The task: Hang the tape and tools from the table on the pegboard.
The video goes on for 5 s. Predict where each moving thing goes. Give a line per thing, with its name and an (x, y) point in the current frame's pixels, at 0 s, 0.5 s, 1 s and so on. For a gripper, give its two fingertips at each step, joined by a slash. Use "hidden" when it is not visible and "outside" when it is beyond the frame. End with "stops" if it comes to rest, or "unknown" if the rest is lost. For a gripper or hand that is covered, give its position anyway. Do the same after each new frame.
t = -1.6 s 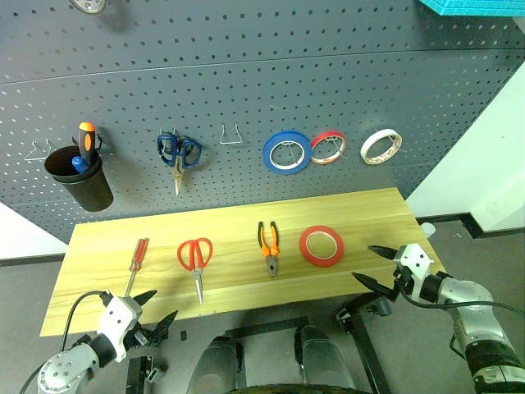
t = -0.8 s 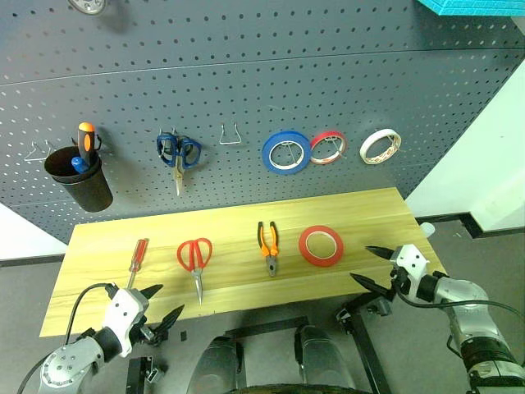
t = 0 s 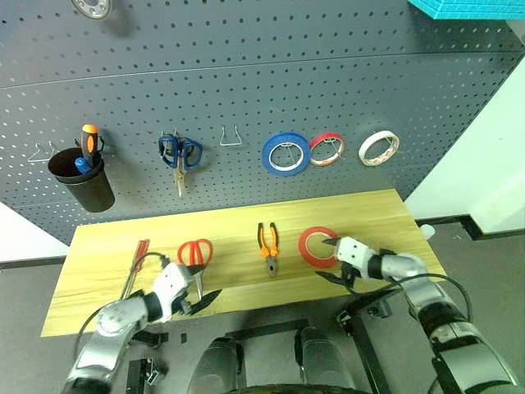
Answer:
wide red tape roll: (321, 246) (320, 246) (320, 246) (321, 237) (333, 193) (328, 161) (319, 154) (317, 153) (315, 152) stops
red-handled scissors: (197, 266) (196, 267) (195, 267) (193, 268) (193, 268) (193, 268) (190, 268) (188, 269) (185, 269) stops
red-handled screwdriver: (135, 271) (134, 272) (132, 274) (130, 275) (129, 276) (130, 276) (127, 277) (124, 279) (121, 280) stops
left gripper: (207, 266)/(222, 289) (214, 267)/(229, 290) (221, 268)/(235, 292) (224, 266)/(238, 290) (210, 254)/(226, 276) (216, 240)/(231, 263) (199, 247)/(217, 267) (178, 248)/(195, 269) (166, 258)/(182, 280) stops
right gripper: (322, 241)/(314, 272) (320, 245)/(315, 268) (319, 248)/(315, 265) (320, 244)/(319, 254) (331, 209)/(332, 218) (327, 175)/(328, 190) (290, 225)/(292, 258) (259, 225)/(254, 260) (248, 225)/(257, 257) (242, 234)/(255, 259) (250, 240)/(261, 258)

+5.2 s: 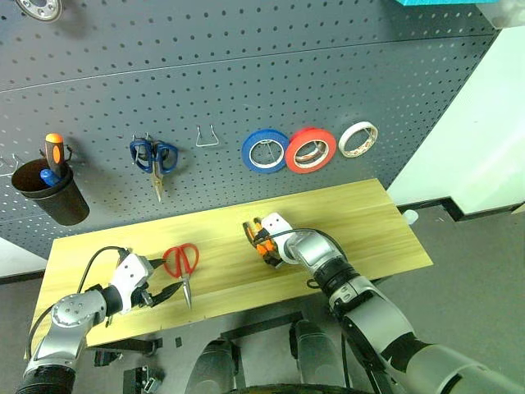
wide red tape roll: (311, 151) (311, 151) (311, 151) (311, 151) (311, 151) (311, 151) (316, 148) (322, 145) (328, 144) stops
orange-handled pliers: (262, 241) (259, 245) (258, 246) (244, 221) (210, 188) (184, 117) (188, 88) (198, 72) (201, 76) (204, 92) (211, 111)
red-handled screwdriver: (118, 283) (118, 283) (118, 283) (118, 283) (118, 283) (117, 283) (119, 280) (121, 276) (123, 272) stops
left gripper: (167, 260)/(184, 282) (167, 258)/(184, 280) (167, 258)/(184, 280) (155, 248)/(174, 267) (143, 229)/(167, 246) (131, 198)/(165, 210) (119, 196)/(157, 206) (107, 203)/(148, 211) (112, 212)/(150, 221) (115, 216)/(152, 226) (115, 218)/(152, 228)
right gripper: (256, 239)/(266, 258) (244, 243)/(254, 259) (245, 245)/(253, 255) (246, 222)/(244, 230) (227, 182)/(216, 205) (205, 118)/(186, 143) (206, 93)/(183, 113) (212, 80)/(185, 94) (216, 83)/(189, 98) (219, 97)/(196, 114) (217, 91)/(189, 124)

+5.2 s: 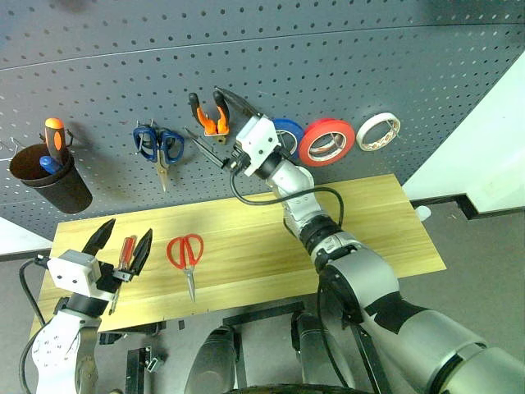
orange-handled pliers: (213, 118) (219, 117) (226, 117) (225, 118) (227, 118) (226, 118) (226, 121) (226, 121) (226, 121) (222, 122) (216, 122)
red-handled scissors: (187, 261) (190, 260) (194, 259) (190, 256) (176, 241) (151, 210) (144, 154) (159, 163) (156, 161) (163, 161) (158, 163)
left gripper: (115, 218)/(152, 228) (142, 245)/(176, 249) (175, 266)/(204, 263) (187, 259)/(197, 257) (172, 251)/(182, 249) (145, 222)/(158, 222) (144, 168)/(157, 172) (144, 174)/(170, 180) (111, 258)/(140, 254) (113, 260)/(136, 259) (118, 262)/(129, 261)
right gripper: (215, 86)/(185, 127) (243, 155)/(227, 198) (270, 232)/(272, 276) (276, 235)/(280, 279) (275, 218)/(276, 265) (272, 185)/(270, 236) (265, 179)/(266, 235) (266, 177)/(265, 231) (267, 197)/(265, 245) (268, 207)/(265, 255) (273, 205)/(268, 253)

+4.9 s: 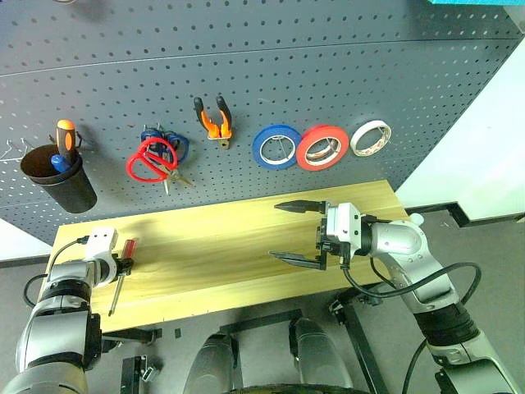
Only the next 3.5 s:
orange-handled pliers: (216, 122) (216, 122) (221, 122) (219, 123) (219, 123) (218, 123) (223, 126) (223, 130)
red-handled screwdriver: (122, 274) (112, 269) (60, 192) (10, 121) (17, 135) (44, 166) (60, 171) (64, 174)
left gripper: (120, 263)/(131, 262) (111, 258)/(122, 258) (58, 189)/(71, 193) outside outside outside (76, 199)/(110, 216) (131, 264)/(158, 280)
right gripper: (274, 206)/(268, 253) (271, 203)/(268, 252) (266, 159)/(262, 211) (265, 145)/(260, 200) (268, 150)/(262, 202) (272, 154)/(265, 206) (290, 187)/(281, 232) (334, 235)/(323, 268)

